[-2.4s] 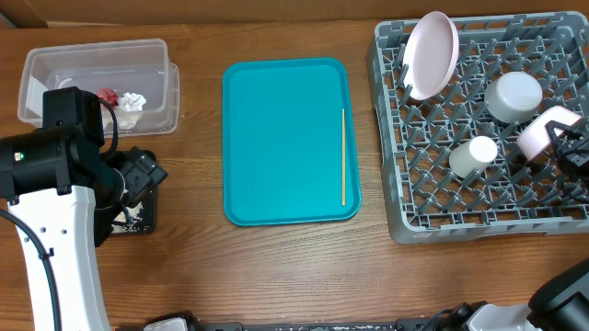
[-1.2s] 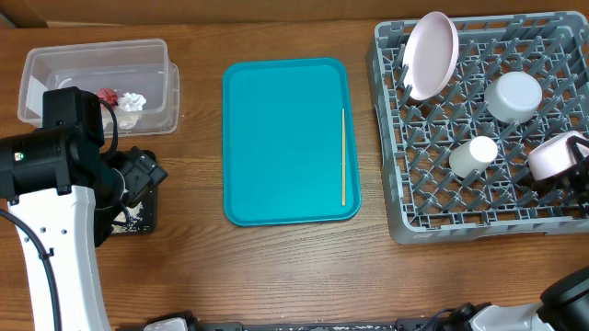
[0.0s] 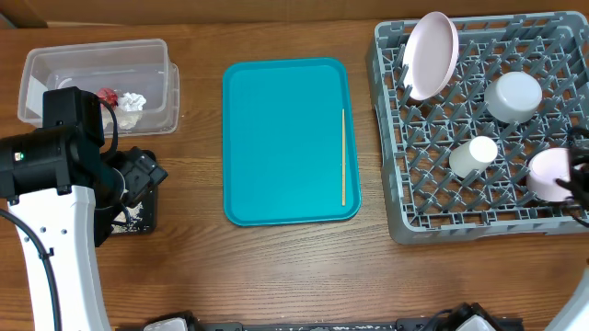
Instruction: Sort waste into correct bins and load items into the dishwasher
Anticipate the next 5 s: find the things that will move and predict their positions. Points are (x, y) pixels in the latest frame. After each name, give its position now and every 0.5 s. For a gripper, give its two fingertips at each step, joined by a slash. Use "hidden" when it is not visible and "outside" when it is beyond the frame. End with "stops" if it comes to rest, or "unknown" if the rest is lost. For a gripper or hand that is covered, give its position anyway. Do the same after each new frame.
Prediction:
robot's right gripper: (565, 125)/(567, 143) (439, 138)/(457, 150) (419, 150)/(432, 155) (493, 123)/(494, 123) (552, 142)/(553, 143) (569, 162)/(569, 163) (575, 179)/(575, 179) (580, 161)/(580, 161) (512, 102)/(536, 122) (397, 176)/(421, 185) (365, 207)/(396, 211)

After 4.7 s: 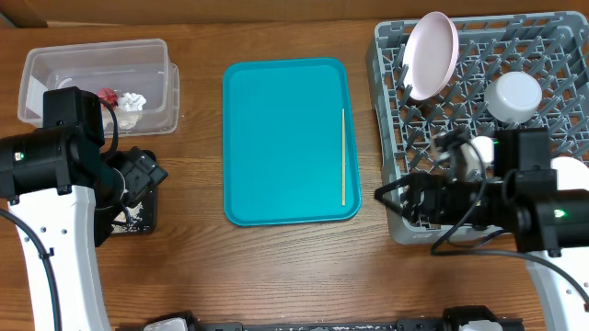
robot's right gripper: (375, 197)/(399, 199) (360, 210)/(396, 215) (351, 203)/(391, 211) (337, 166)/(375, 171) (312, 187)/(351, 189) (279, 190)/(322, 186) (302, 171)/(348, 170) (297, 151)/(341, 151) (292, 151)/(336, 153) (294, 158)/(338, 158) (296, 174)/(338, 171)

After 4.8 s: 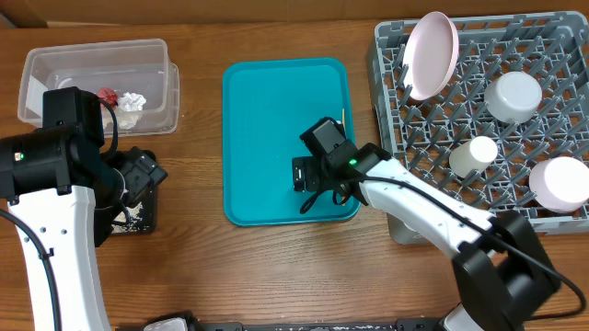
robot's right gripper: (299, 175)/(341, 171) (286, 169)/(327, 167) (283, 169)/(323, 168) (281, 171)/(321, 169) (282, 172)/(321, 170) (286, 172)/(326, 168) (317, 157)/(358, 157) (308, 163)/(345, 161) (312, 167)/(346, 165) (316, 169)/(345, 166) (328, 170)/(336, 170)

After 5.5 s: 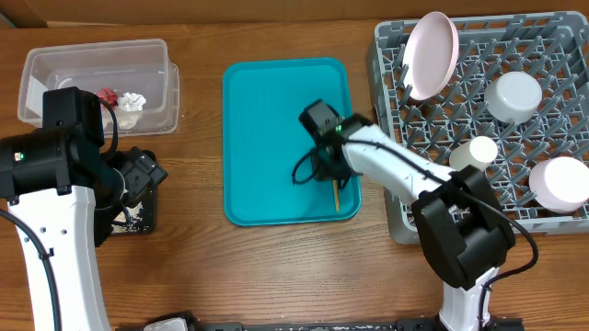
wooden chopstick: (332, 164) (374, 98) (398, 71) hidden hidden hidden hidden hidden hidden hidden hidden
robot's right gripper: (334, 171)/(334, 171) (366, 93)/(366, 93) (413, 72)/(413, 72) (383, 85)/(424, 82) (379, 105)/(420, 110) (378, 150)/(430, 149) (365, 240)/(416, 223) (366, 242)/(417, 225) (357, 231)/(406, 215) (383, 221)/(426, 208) (415, 221)/(462, 204)

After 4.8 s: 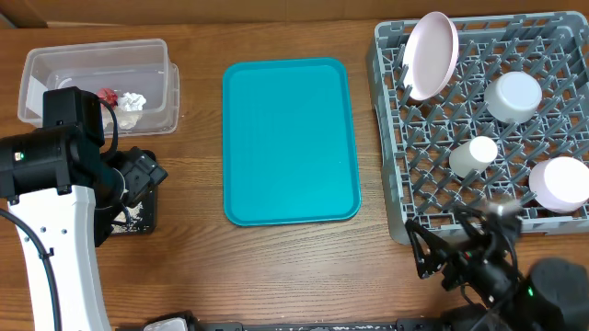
robot's left gripper: (114, 227)/(154, 183) (114, 227)/(154, 183) (114, 227)/(154, 183) (114, 227)/(154, 183) (114, 227)/(154, 183) (114, 227)/(154, 183) (114, 226)/(154, 183) (114, 226)/(154, 183) (119, 249)/(159, 204) (142, 253)/(177, 221) (173, 206)/(214, 201)
robot's right gripper: (408, 221)/(452, 204) (414, 215)/(460, 201) (408, 201)/(454, 184) (406, 195)/(450, 179) (423, 186)/(471, 182) stops

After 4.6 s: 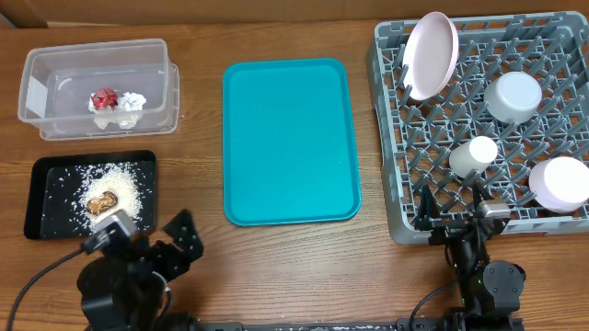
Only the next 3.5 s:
robot's left gripper: (148, 234)/(186, 211) (175, 200)/(217, 200) (170, 193)/(215, 196) (149, 197)/(197, 192) stops

